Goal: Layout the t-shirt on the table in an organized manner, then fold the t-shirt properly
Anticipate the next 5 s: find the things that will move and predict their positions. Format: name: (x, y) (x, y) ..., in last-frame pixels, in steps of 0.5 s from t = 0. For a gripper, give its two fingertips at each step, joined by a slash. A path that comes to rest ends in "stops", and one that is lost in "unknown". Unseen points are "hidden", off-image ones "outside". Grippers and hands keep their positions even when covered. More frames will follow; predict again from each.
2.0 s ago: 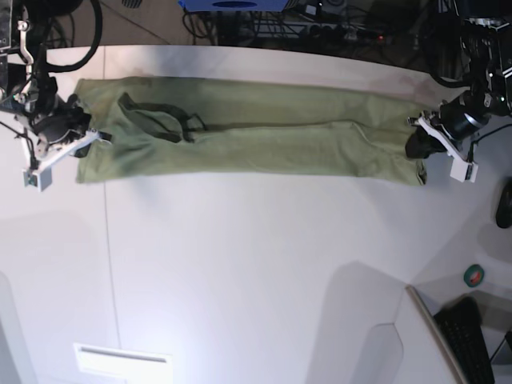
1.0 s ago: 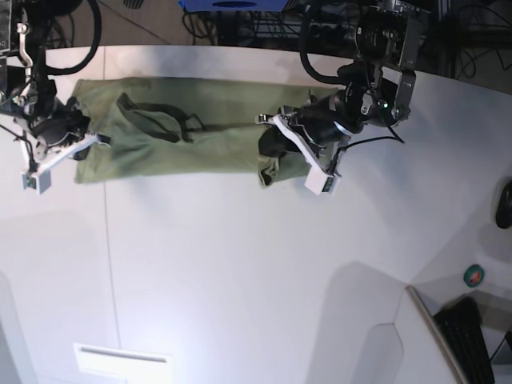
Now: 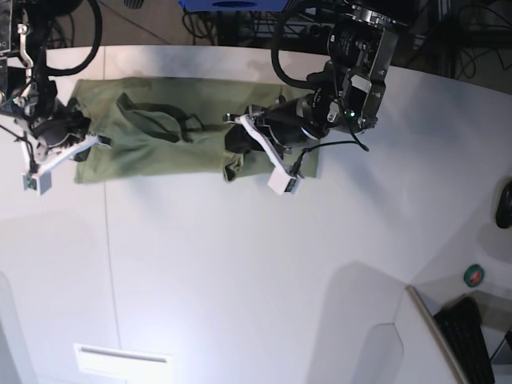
robot's left gripper: (233, 147)/(230, 146) (234, 148)/(231, 148) (234, 148)/(231, 148) (243, 150)/(215, 145) (387, 165)/(386, 165) (451, 123)/(450, 123) (405, 124)/(405, 124) (345, 127)/(345, 127) (347, 125)/(347, 125) (322, 127)/(322, 127) (296, 133)/(295, 133)
robot's right gripper: (81, 161)/(80, 161) (81, 161)/(80, 161) (81, 161)/(80, 161) (81, 161)/(80, 160) (72, 166)/(71, 166) (74, 155)/(46, 139) (95, 131)/(68, 122) (108, 128)/(80, 122) (115, 138)/(94, 132) (103, 139)/(102, 139) (111, 163)/(109, 163)

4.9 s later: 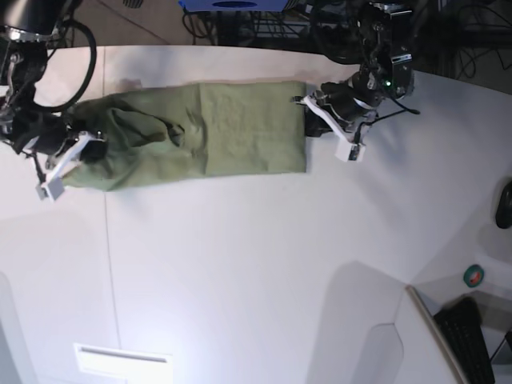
green t-shirt: (190, 134) (198, 136) (226, 130) (227, 130) (228, 130) (230, 131) (235, 131) (235, 130) (233, 129) stops
robot's left gripper: (305, 133)/(305, 133) (292, 139)/(292, 139) (294, 139)/(294, 139) (294, 138)/(294, 138) (294, 138)/(294, 138) (294, 137)/(294, 137) (309, 133)/(309, 133) (317, 131)/(317, 131) (405, 131)/(405, 131) (426, 128)/(426, 128) (431, 119)/(431, 119)
robot's right gripper: (100, 159)/(98, 159) (148, 164)/(146, 164) (217, 135)/(214, 135) (224, 144)/(222, 144) (234, 138)/(232, 138) (253, 134)/(251, 135) (252, 137)/(250, 138) (253, 136)/(250, 136) (268, 134)/(240, 141) (291, 147)/(266, 159) (272, 149)/(272, 149)

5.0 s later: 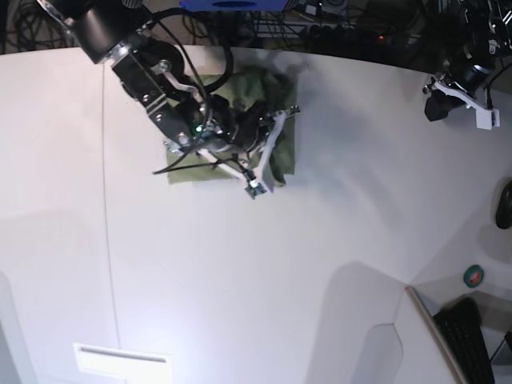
green t-shirt: (233, 126) (234, 127) (252, 110) (260, 125) (269, 140) (277, 155) (279, 157) (280, 158) (280, 158) (278, 166) (274, 186)
robot's left gripper: (431, 119)/(431, 119) (430, 118)/(430, 118) (429, 118)/(429, 118) (366, 108)/(366, 108) (268, 113)/(268, 113) (296, 165)/(295, 165) (386, 196)/(386, 196) (443, 139)/(443, 139) (373, 172)/(373, 172) (303, 200)/(303, 200) (257, 260)/(256, 260)
robot's right gripper: (272, 149)/(272, 149) (268, 171)/(267, 171) (282, 140)/(282, 140) (228, 158)/(228, 158) (205, 145)/(205, 145) (204, 147)/(204, 147) (181, 138)/(181, 138) (250, 116)/(249, 116) (260, 136)/(260, 136) (172, 193)/(171, 193) (156, 148)/(156, 148)

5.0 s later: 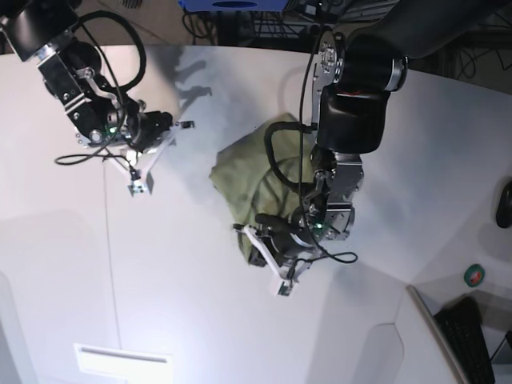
green t-shirt: (274, 186) (275, 186) (278, 186) (278, 186) (278, 186) (267, 190) (267, 190) (266, 190) (265, 189) stops
robot's left gripper: (257, 260)/(256, 260) (348, 217)/(348, 217) (372, 168)/(372, 168) (345, 233)/(345, 233) (333, 215)/(332, 215) (298, 275)/(298, 275) (297, 230)/(297, 230) (330, 199)/(330, 199) (440, 139)/(439, 139) (475, 114)/(475, 114) (381, 170)/(381, 170)
robot's right gripper: (156, 148)/(156, 148) (160, 204)/(159, 204) (211, 181)/(211, 181) (212, 158)/(211, 158) (212, 175)/(212, 175) (219, 141)/(219, 141) (234, 176)/(234, 176) (239, 159)/(239, 159) (249, 167)/(249, 167) (240, 160)/(239, 160) (253, 168)/(252, 168)

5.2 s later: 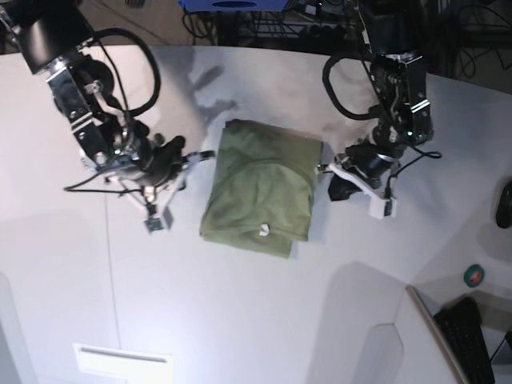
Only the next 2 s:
robot's left gripper: (336, 197)/(336, 197) (342, 192)/(342, 192) (400, 65)/(400, 65) outside outside
robot's right gripper: (186, 188)/(186, 188) (147, 161)/(146, 161) (123, 39)/(122, 39) outside outside

